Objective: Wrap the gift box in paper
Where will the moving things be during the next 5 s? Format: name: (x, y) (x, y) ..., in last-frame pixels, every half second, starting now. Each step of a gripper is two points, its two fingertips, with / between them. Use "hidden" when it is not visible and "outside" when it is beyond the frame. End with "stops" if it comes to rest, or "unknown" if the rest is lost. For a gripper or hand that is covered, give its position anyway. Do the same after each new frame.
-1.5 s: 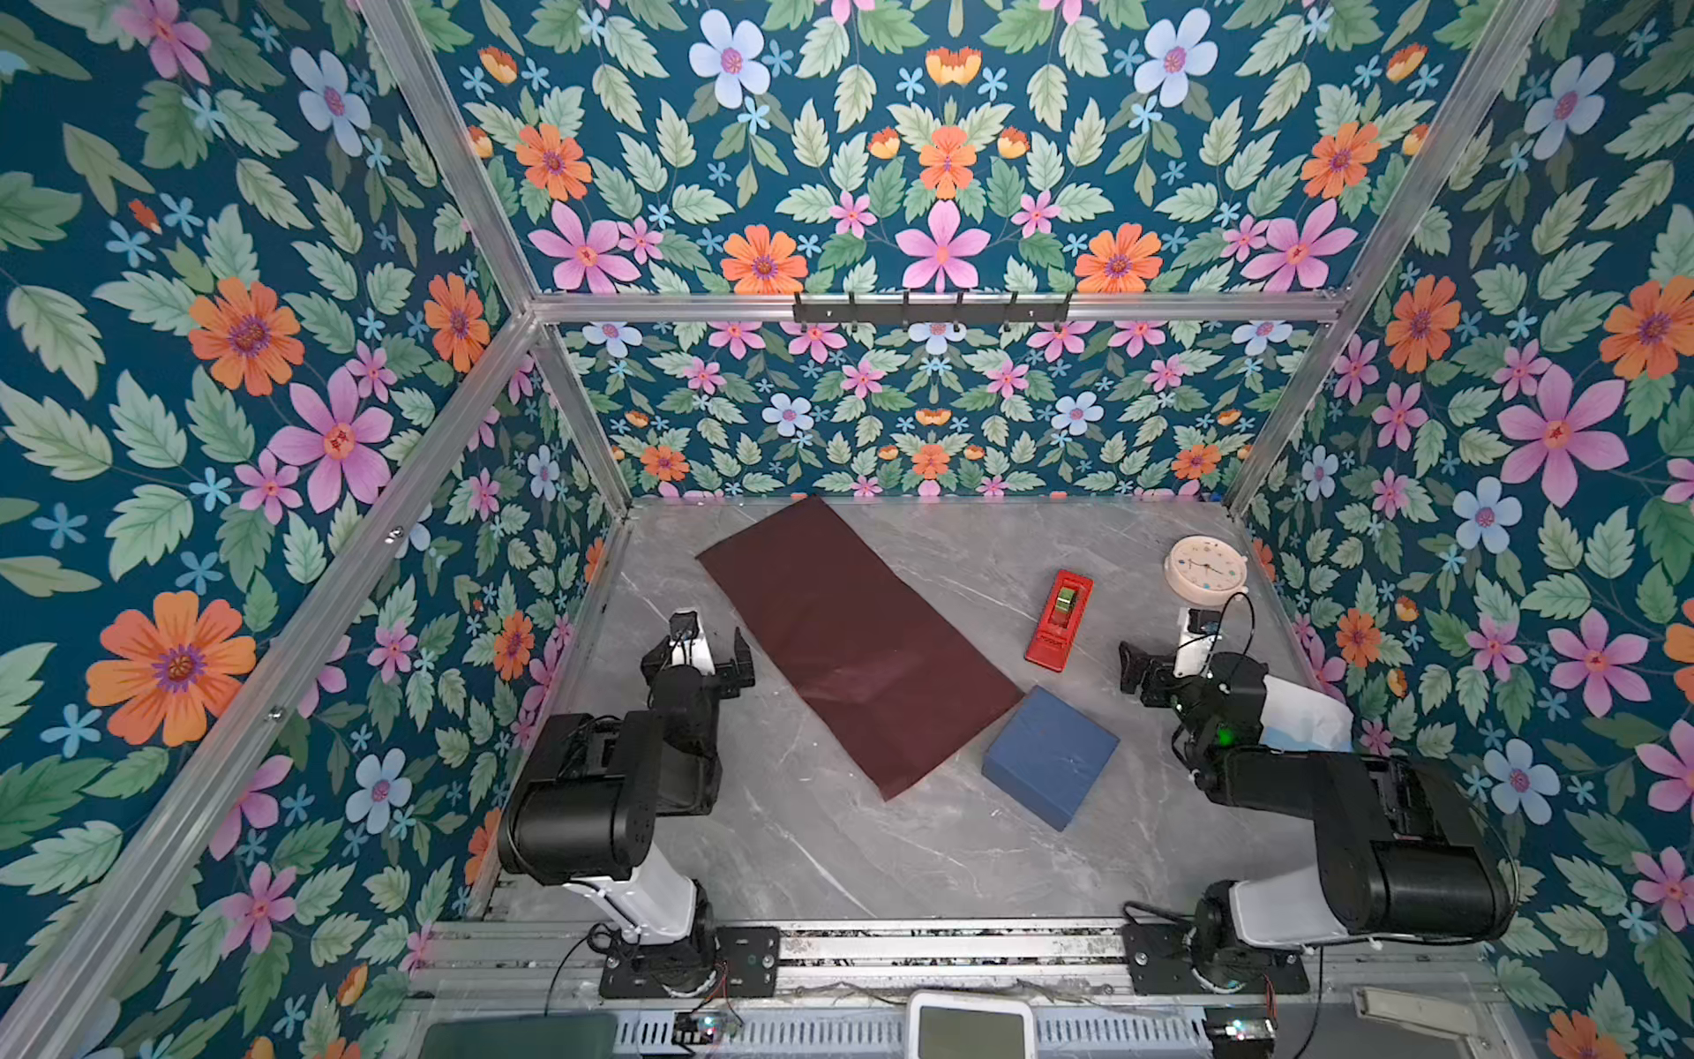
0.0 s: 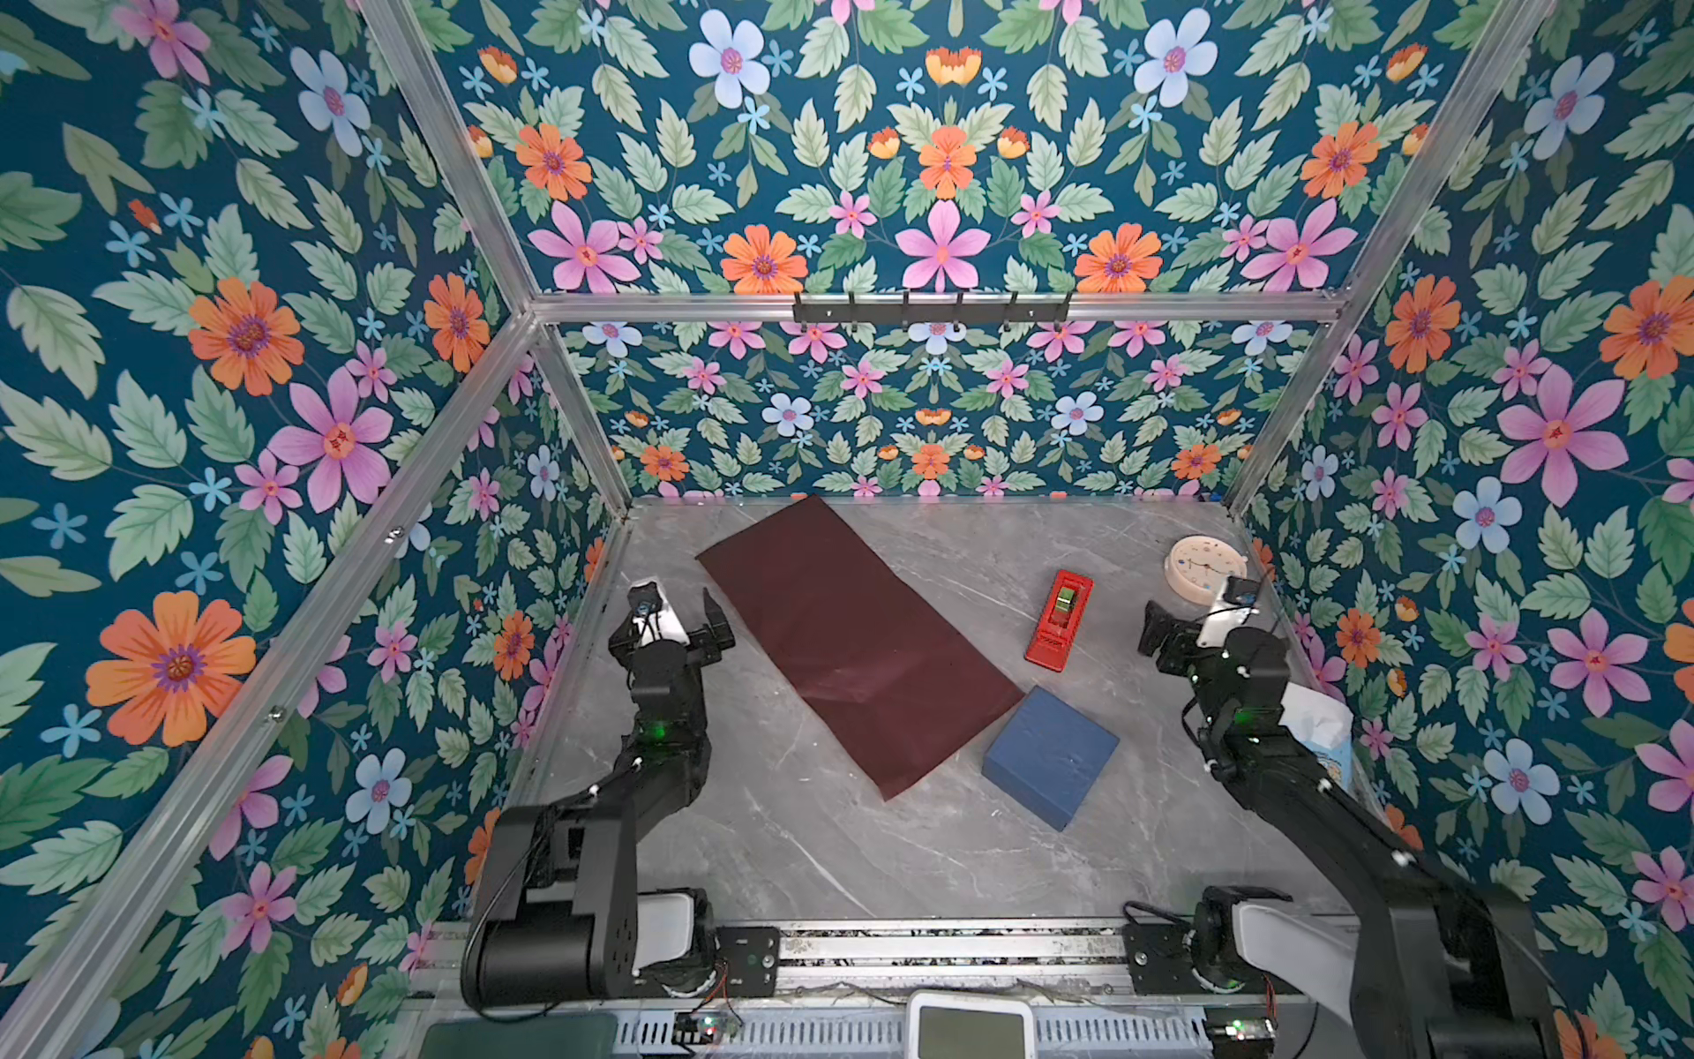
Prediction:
dark red wrapping paper: (855, 643) (855, 643) (855, 643) (855, 643) (855, 643) (860, 649) (873, 678) (871, 704) (855, 731) stops
blue gift box: (1051, 757) (1051, 757) (1051, 757) (1086, 730) (1122, 694) stops
robot's left gripper: (631, 613)/(699, 591) (886, 636)/(931, 636) (990, 731)/(1028, 737) (1052, 709)/(1088, 712) (991, 665)/(1032, 667) (849, 683)/(891, 675) (918, 740)/(961, 738) (804, 684)/(843, 668) (783, 739)/(822, 721) (853, 691)/(894, 681) (1036, 661)/(1079, 663)
robot's right gripper: (1152, 604)/(1215, 618) (1114, 707)/(1156, 741) (1067, 755)/(1105, 787) (1112, 694)/(1143, 726) (1161, 629)/(1207, 663) (1002, 687)/(1047, 691) (1015, 681)/(1058, 691) (969, 728)/(1007, 737) (959, 722)/(997, 729) (1033, 651)/(1077, 664) (1130, 682)/(1183, 713)

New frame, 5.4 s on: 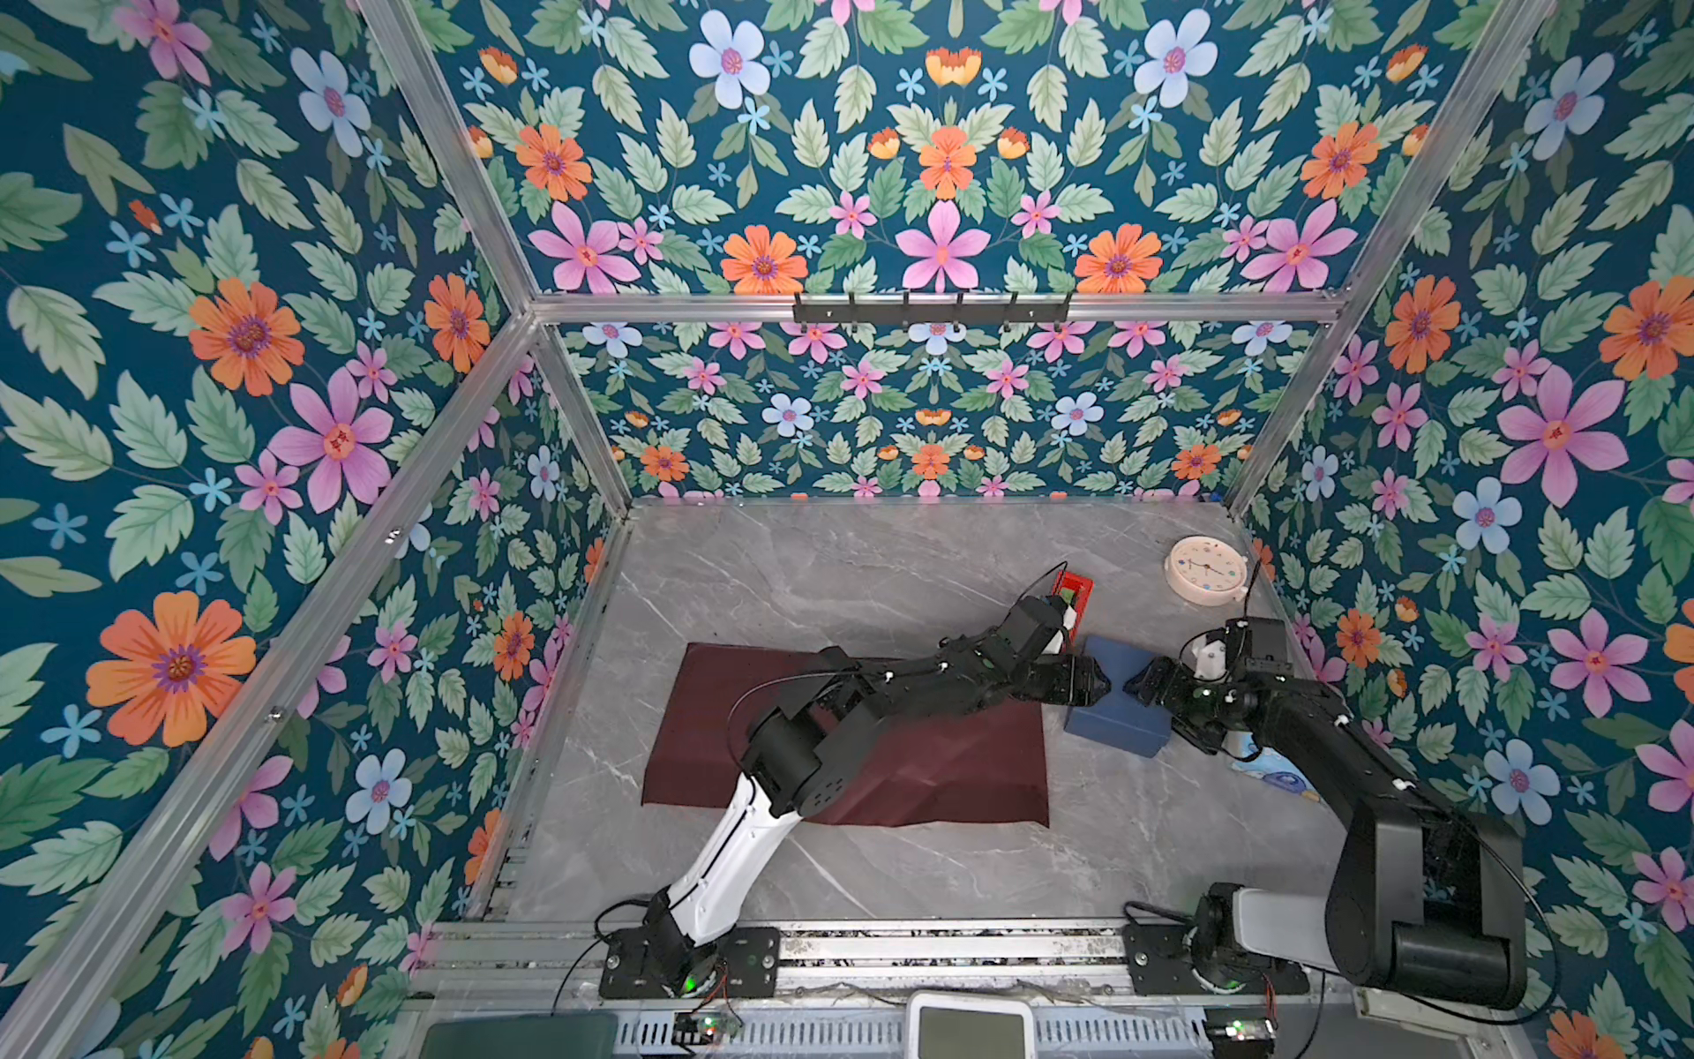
dark red wrapping paper: (852, 736) (852, 736) (852, 736) (851, 736) (844, 736) (841, 734) (840, 732) (864, 735) (915, 747) (945, 755) (944, 754)
blue gift box: (1122, 694) (1114, 691) (1008, 704) (915, 717) (855, 725) (852, 724) (851, 724) (875, 728) (927, 736) (960, 741) (959, 740)
robot's left gripper: (1068, 684)/(1111, 686) (1074, 684)/(1114, 686) (972, 696)/(1010, 695) (855, 724)/(894, 713) (791, 732)/(835, 715) (744, 705)/(789, 680) (753, 697)/(794, 671) (735, 689)/(782, 665) (779, 707)/(822, 688) (842, 716)/(881, 701) (901, 733)/(936, 716)
robot's right gripper: (1126, 688)/(1166, 721) (1115, 690)/(1144, 716) (1014, 708)/(1048, 726) (903, 707)/(938, 719) (866, 714)/(901, 727) (986, 747)/(1030, 763) (993, 762)/(1019, 777) (1050, 782)/(1051, 782) (1124, 752)/(1131, 757) (1030, 729)/(1072, 736) (976, 744)/(1007, 755)

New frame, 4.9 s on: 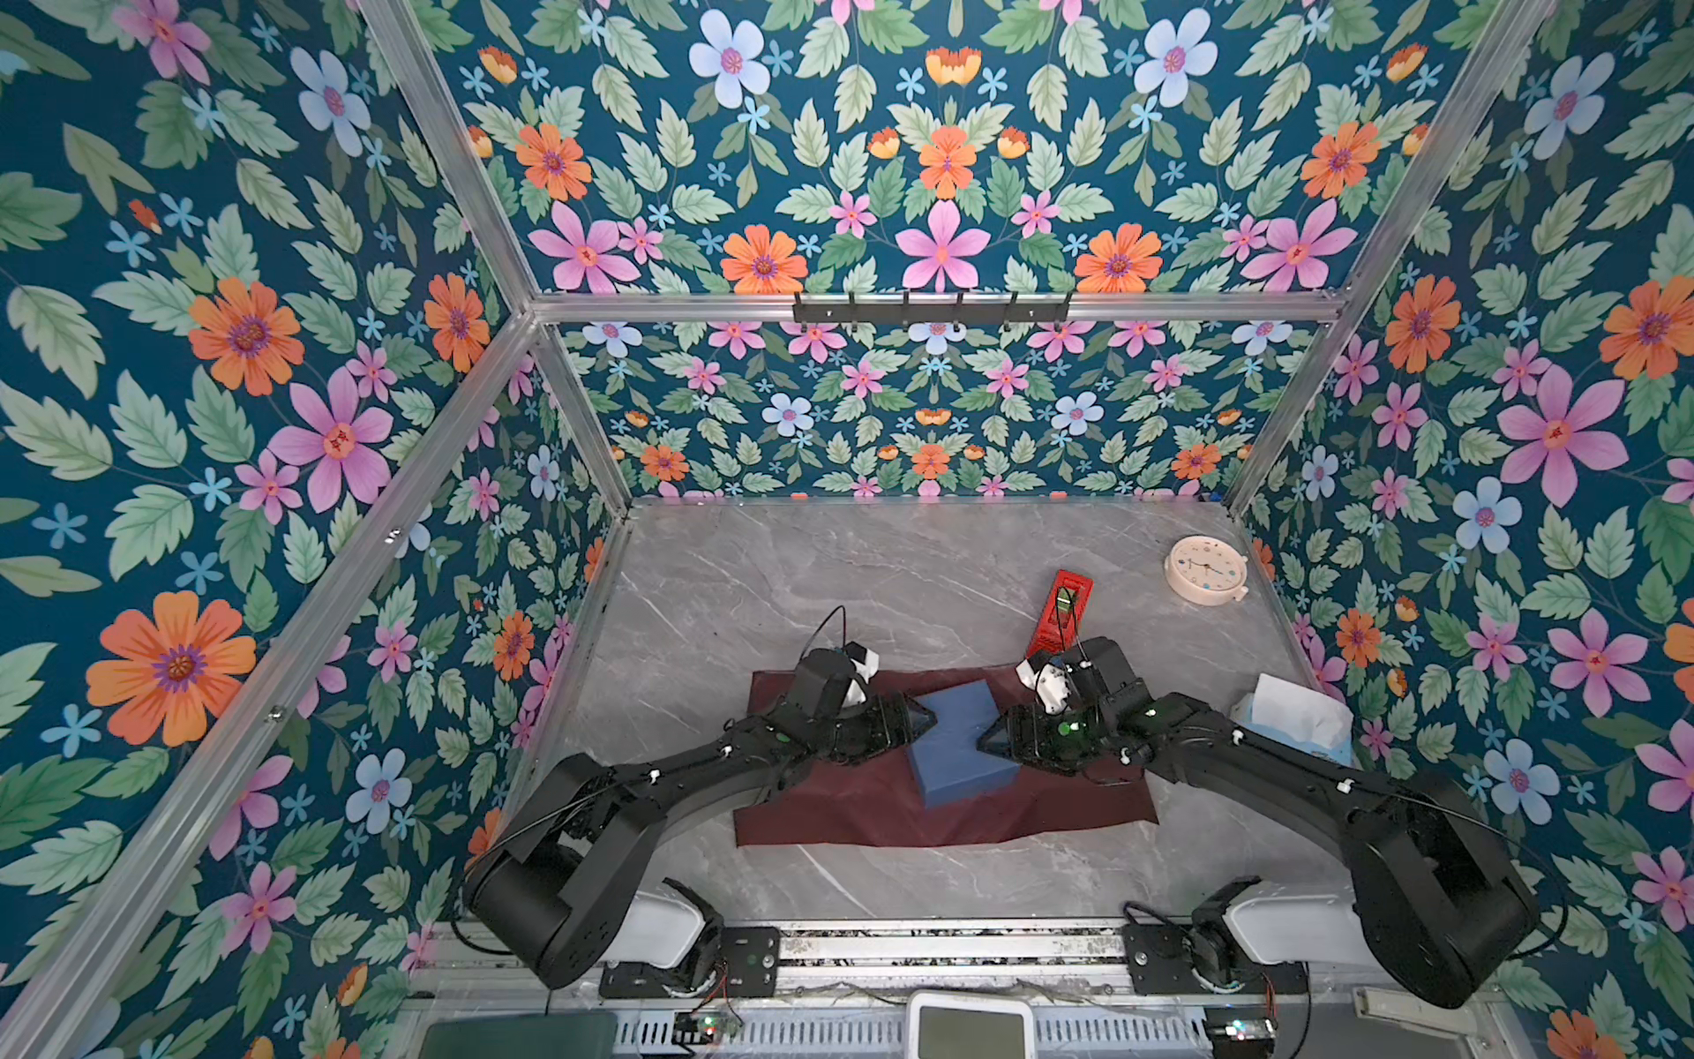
robot's left gripper: (898, 734)/(934, 718) (909, 715)/(943, 699) (893, 724)/(930, 708) (888, 725)/(926, 710) (882, 727)/(923, 711) (872, 734)/(914, 718) (880, 742)/(920, 725) (857, 717)/(898, 699) (858, 717)/(900, 699) (861, 707)/(902, 690) (860, 697)/(902, 681)
robot's right gripper: (978, 745)/(1010, 756) (968, 746)/(995, 760) (957, 744)/(984, 757) (952, 748)/(980, 760) (962, 738)/(995, 750) (1053, 717)/(1094, 734) (1064, 729)/(1109, 745) (1101, 765)/(1149, 793) (1089, 770)/(1125, 797) (1102, 774)/(1116, 784) (1071, 752)/(1072, 752)

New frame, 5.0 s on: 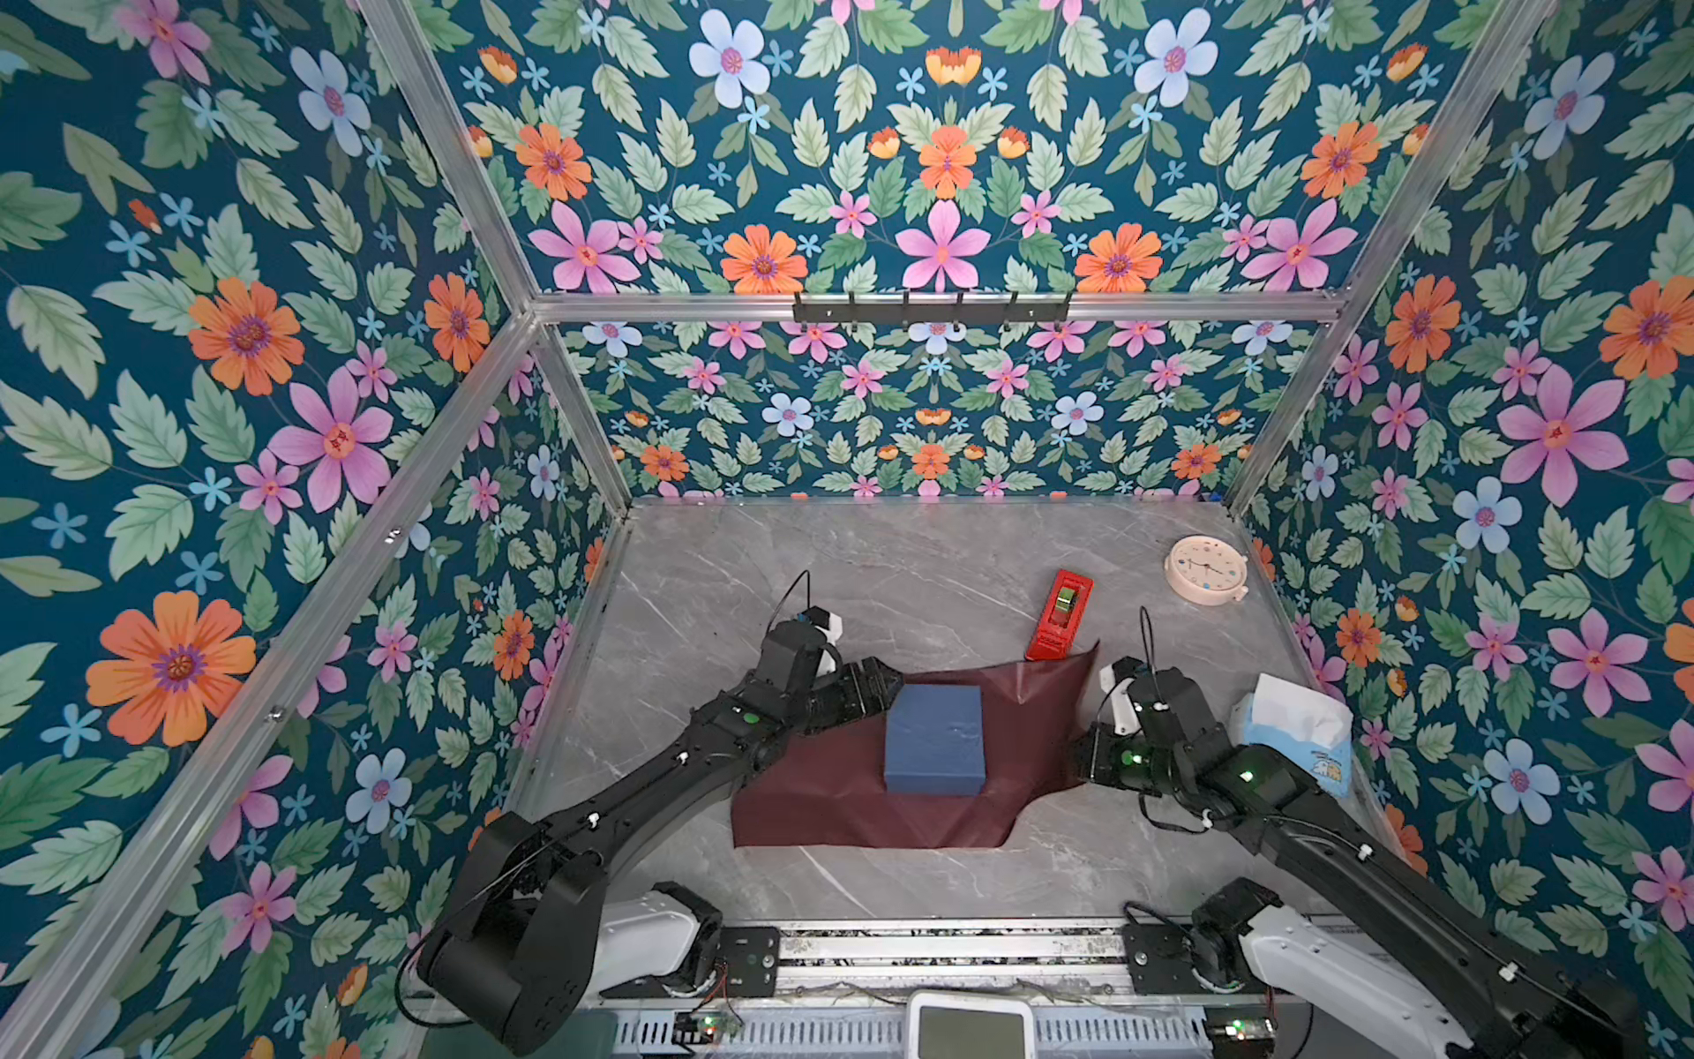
dark red wrapping paper: (921, 752) (916, 753) (911, 754) (911, 755) (913, 757) (909, 755) (903, 753) (899, 752) (895, 751) (889, 749) (881, 749)
robot's left gripper: (860, 694)/(903, 679) (913, 675)/(951, 662) (878, 687)/(924, 677) (877, 754)/(918, 737) (886, 755)/(924, 736) (877, 699)/(921, 687) (976, 701)/(1010, 692) (993, 698)/(1008, 694) (985, 692)/(985, 692) (948, 691)/(949, 691) (912, 692)/(913, 692)
robot's right gripper: (1064, 751)/(1065, 751) (975, 734)/(976, 734) (1039, 744)/(1042, 744) (1054, 763)/(1054, 763) (1052, 763)/(1053, 763) (1038, 766)/(1038, 766) (1008, 766)/(1008, 766) (994, 767)/(994, 767) (966, 761)/(1005, 753) (992, 730)/(1034, 737) (972, 718)/(1022, 734)

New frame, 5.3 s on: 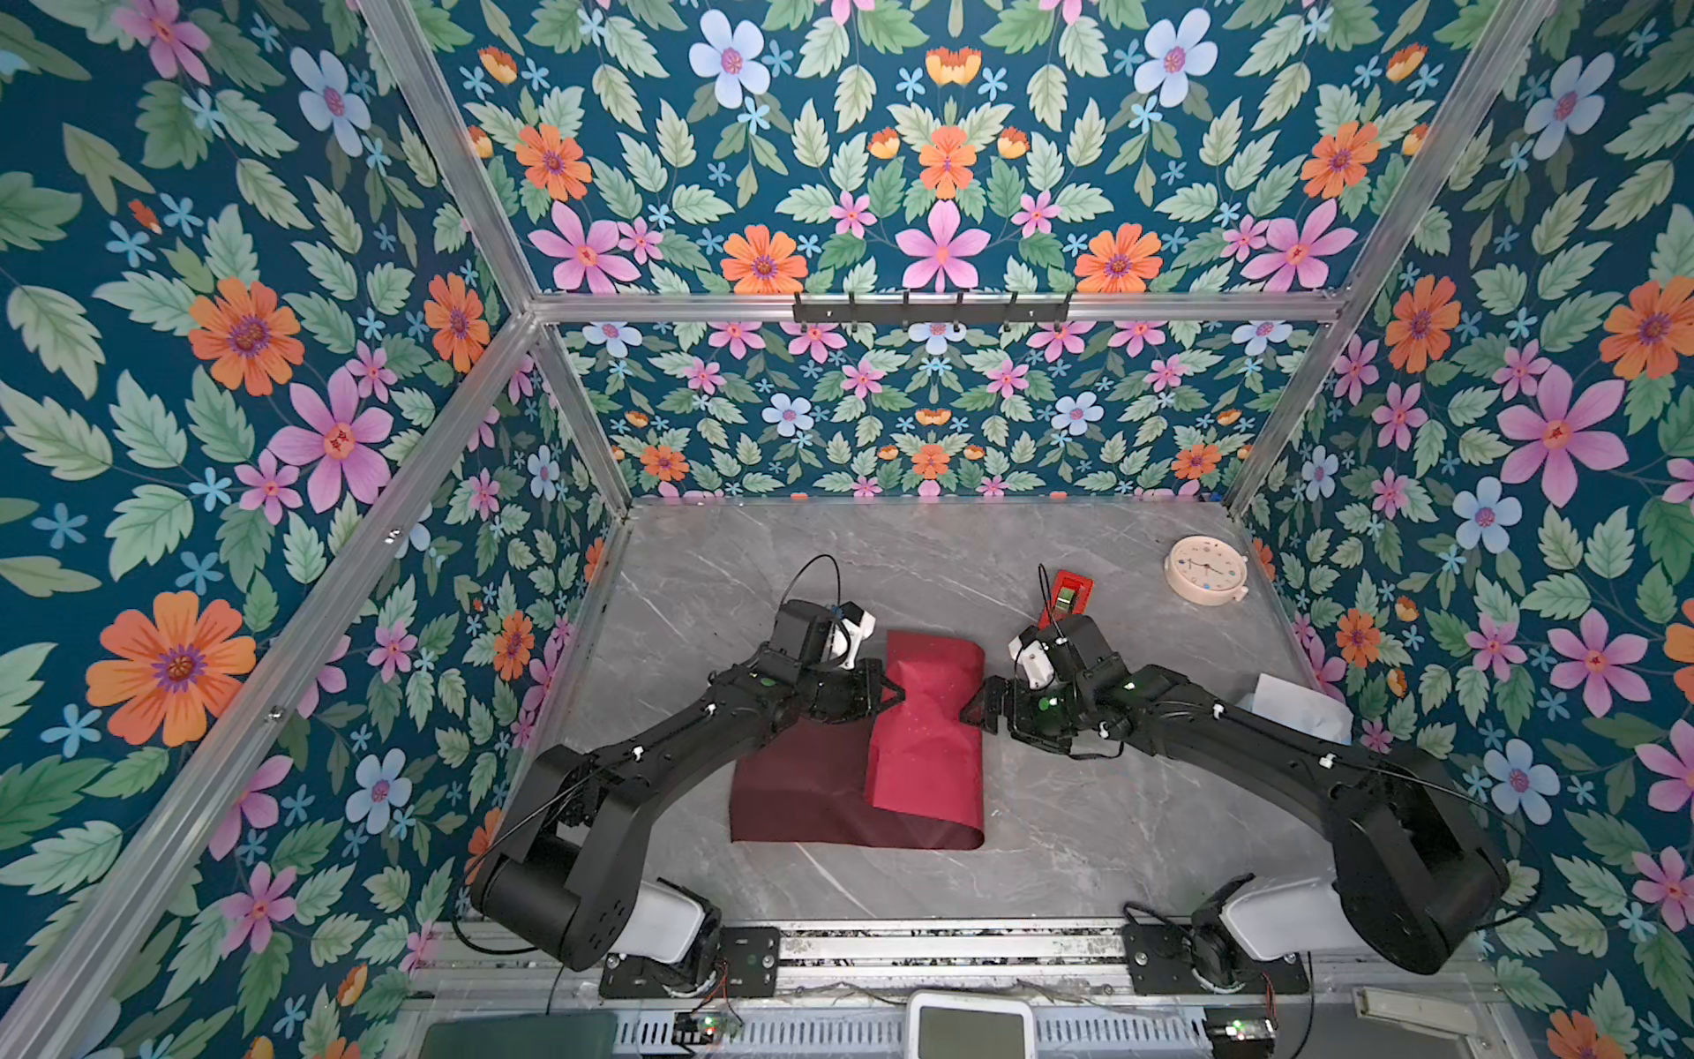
robot's left gripper: (904, 695)/(905, 695) (894, 702)/(898, 701) (879, 724)/(904, 716) (886, 733)/(900, 729) (897, 736)/(908, 732) (902, 728)/(913, 723) (905, 725)/(915, 721) (872, 717)/(901, 707) (762, 740)/(804, 717) (750, 807)/(796, 774) (777, 770)/(818, 742)

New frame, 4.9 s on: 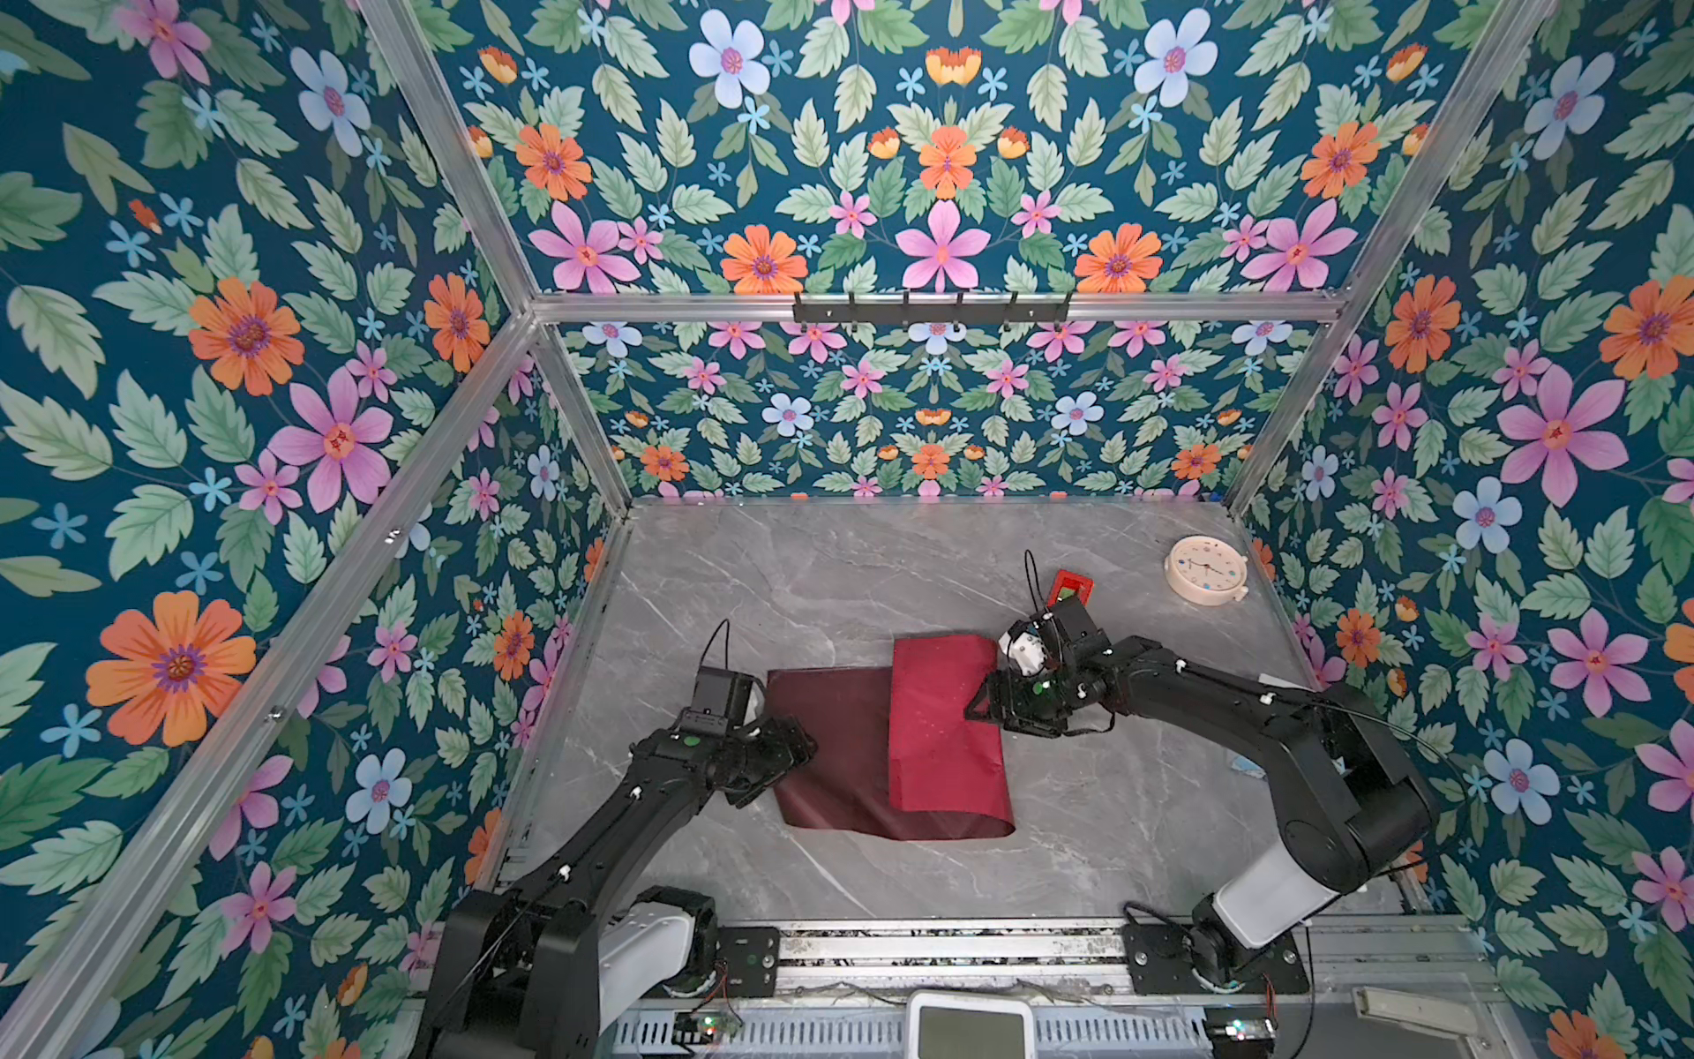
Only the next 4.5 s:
dark red wrapping paper: (900, 741) (898, 741) (899, 740) (915, 737) (936, 733) stops
robot's left gripper: (776, 777)/(818, 748) (775, 751)/(811, 724) (791, 718)/(800, 711) (844, 685)/(844, 684) (918, 697)/(919, 697) (937, 701)/(938, 702) (941, 708)/(942, 709) (941, 707)/(941, 708) (955, 698)/(956, 698) (957, 695)/(958, 695)

